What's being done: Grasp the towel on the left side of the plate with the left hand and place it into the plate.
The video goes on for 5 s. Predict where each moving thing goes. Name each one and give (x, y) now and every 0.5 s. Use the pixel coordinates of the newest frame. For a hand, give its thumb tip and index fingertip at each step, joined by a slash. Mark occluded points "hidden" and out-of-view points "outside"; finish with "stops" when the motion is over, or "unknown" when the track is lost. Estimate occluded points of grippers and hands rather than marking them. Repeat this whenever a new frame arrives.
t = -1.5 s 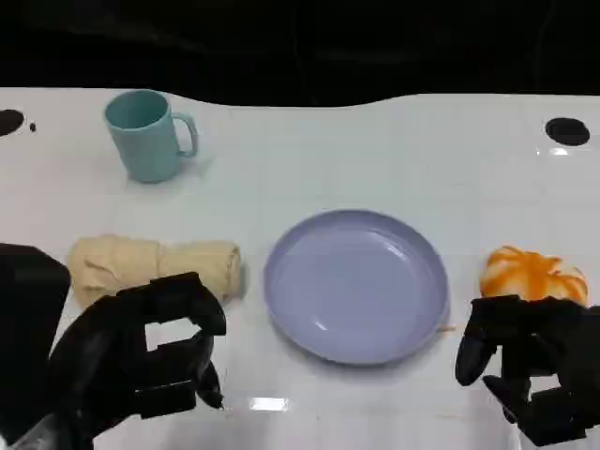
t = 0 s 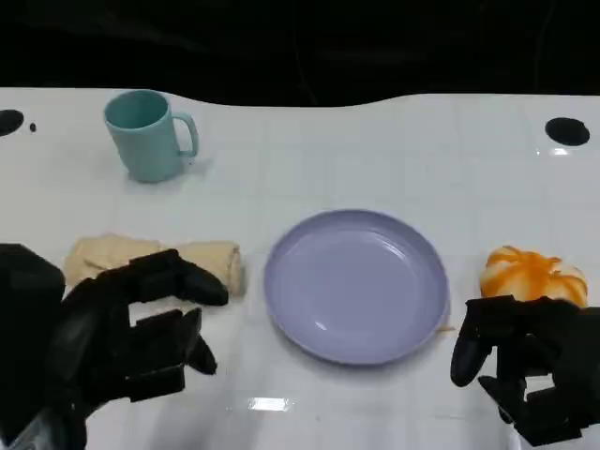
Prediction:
rolled beige towel: (155, 271) (155, 271) (155, 271) (155, 271) (156, 269) (157, 266) (186, 240) (279, 222) (339, 269) (340, 294) (352, 278)
left black robot hand: (197, 312)/(225, 298) (187, 307)/(219, 235) (180, 301)/(213, 205) (177, 294)/(205, 224) (176, 290)/(200, 232) (175, 286)/(197, 238) (200, 261)/(219, 213) (282, 254)/(317, 199) (330, 299)/(378, 241) (316, 313)/(391, 245) (310, 301)/(382, 226)

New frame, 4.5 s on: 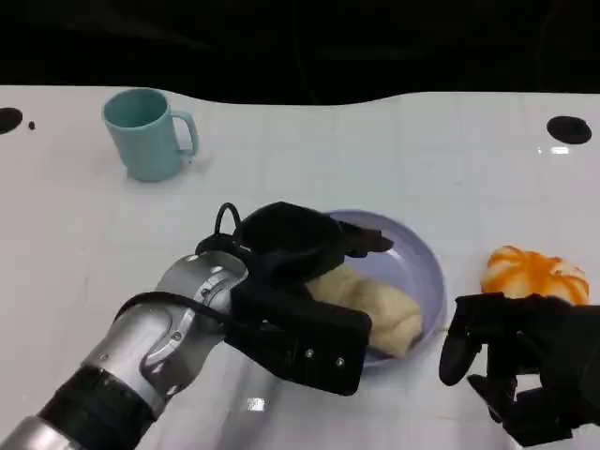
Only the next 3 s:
rolled beige towel: (340, 294) (352, 278) stops
left black robot hand: (316, 313)/(391, 245) (310, 301)/(382, 226) (311, 299)/(349, 249) (178, 352)/(256, 303) (201, 382)/(236, 342) (206, 386)/(231, 348) (206, 384)/(231, 347)
right black robot hand: (470, 379)/(448, 382) (472, 376)/(450, 381) (472, 375)/(450, 380) (467, 376)/(445, 380) (476, 376)/(455, 380) (483, 378)/(462, 382) (487, 380)/(466, 383)

